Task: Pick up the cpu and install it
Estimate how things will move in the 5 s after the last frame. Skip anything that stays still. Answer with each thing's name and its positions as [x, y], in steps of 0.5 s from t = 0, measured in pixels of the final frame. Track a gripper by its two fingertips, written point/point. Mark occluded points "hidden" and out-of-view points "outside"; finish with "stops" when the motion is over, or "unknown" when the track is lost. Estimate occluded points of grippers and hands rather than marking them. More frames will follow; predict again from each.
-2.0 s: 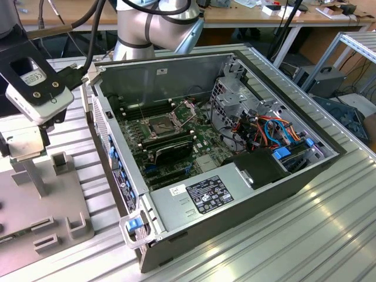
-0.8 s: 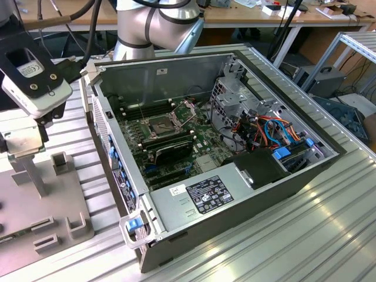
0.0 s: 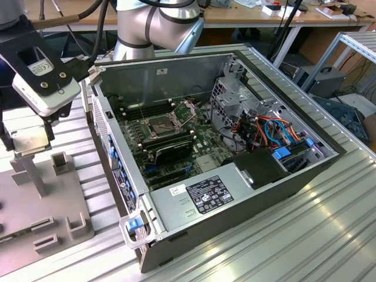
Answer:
silver square CPU chip: [31, 141] [46, 138] [60, 135] [75, 131] [90, 128] [104, 125] [116, 123] [128, 120] [139, 118] [151, 115] [163, 113]
gripper: [53, 136]/[18, 145] [62, 134]/[29, 142] [74, 131]/[43, 139] [86, 129]/[56, 136] [102, 125]/[73, 133] [116, 122]/[89, 129] [127, 120]/[102, 126] [139, 117]/[114, 124] [150, 115]/[127, 121] [162, 112]/[139, 118] [172, 110]/[151, 116]

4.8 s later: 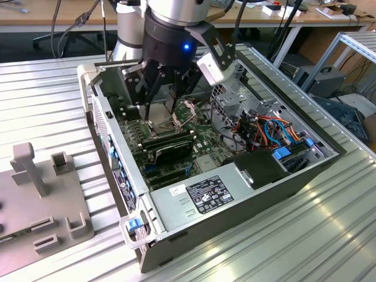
silver square CPU chip: [159, 113] [169, 112] [179, 110] [188, 108] [195, 107] [201, 106] [204, 105] [204, 105] [202, 103] [199, 99] [194, 94]
gripper: [168, 111]/[146, 117] [177, 109]/[156, 115] [186, 107]/[166, 112] [196, 105]/[177, 110] [203, 104]/[184, 108] [209, 102]/[191, 107] [210, 102]/[193, 107] [210, 102]/[193, 106] [209, 99]/[191, 104] [206, 96]/[188, 101] [201, 91]/[183, 95]

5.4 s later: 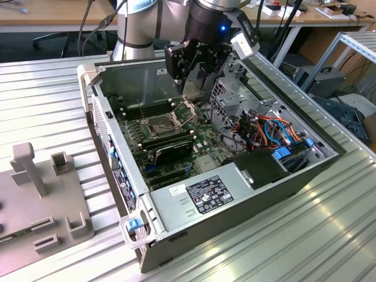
silver square CPU chip: [190, 90] [188, 90] [185, 91] [182, 91] [180, 92] [177, 92] [174, 93] stops
gripper: [197, 88]/[180, 91] [193, 87]/[176, 90] [191, 88]/[174, 92] [189, 89]/[172, 92] [187, 91]/[171, 95] [184, 93]/[168, 97] [181, 91]/[165, 95] [179, 92]/[163, 95] stops

